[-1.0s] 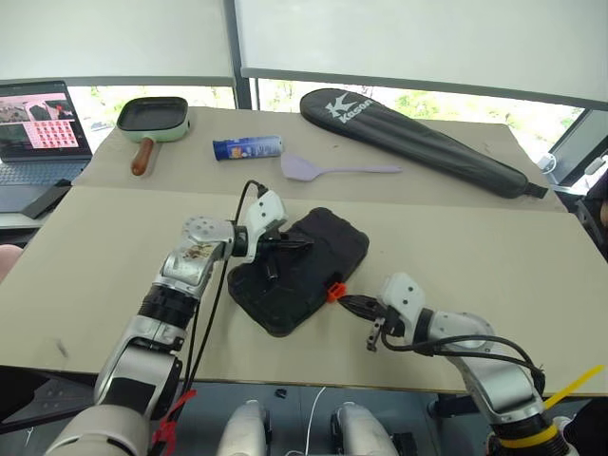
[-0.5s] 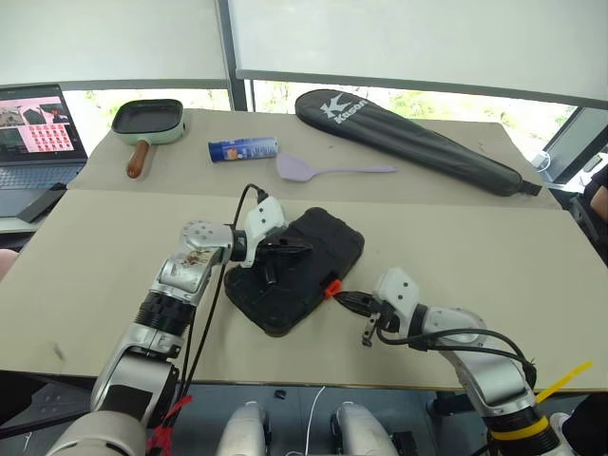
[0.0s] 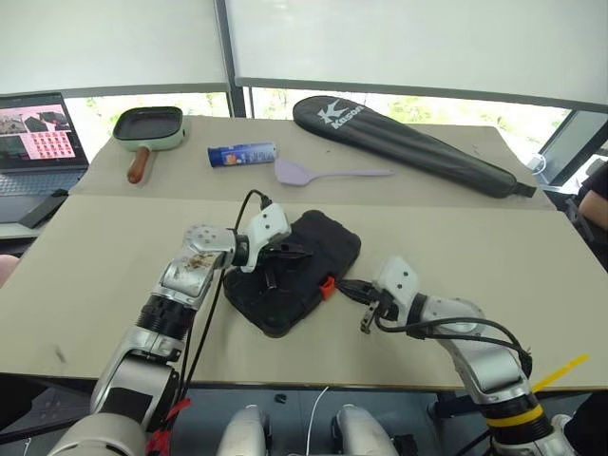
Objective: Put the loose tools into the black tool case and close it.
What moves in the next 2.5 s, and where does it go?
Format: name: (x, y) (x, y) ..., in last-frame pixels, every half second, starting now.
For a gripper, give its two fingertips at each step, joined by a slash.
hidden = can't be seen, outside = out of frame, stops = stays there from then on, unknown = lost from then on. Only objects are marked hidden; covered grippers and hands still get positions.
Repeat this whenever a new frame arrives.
left gripper: (313, 255)/(311, 251) (314, 256)/(313, 252) (313, 257)/(311, 253) (312, 257)/(310, 254) (277, 267)/(273, 254) (181, 329)/(156, 299)
right gripper: (334, 285)/(336, 282) (329, 297)/(331, 294) (325, 297)/(327, 294) (322, 297)/(324, 294) (351, 313)/(353, 311) (395, 332)/(402, 305)

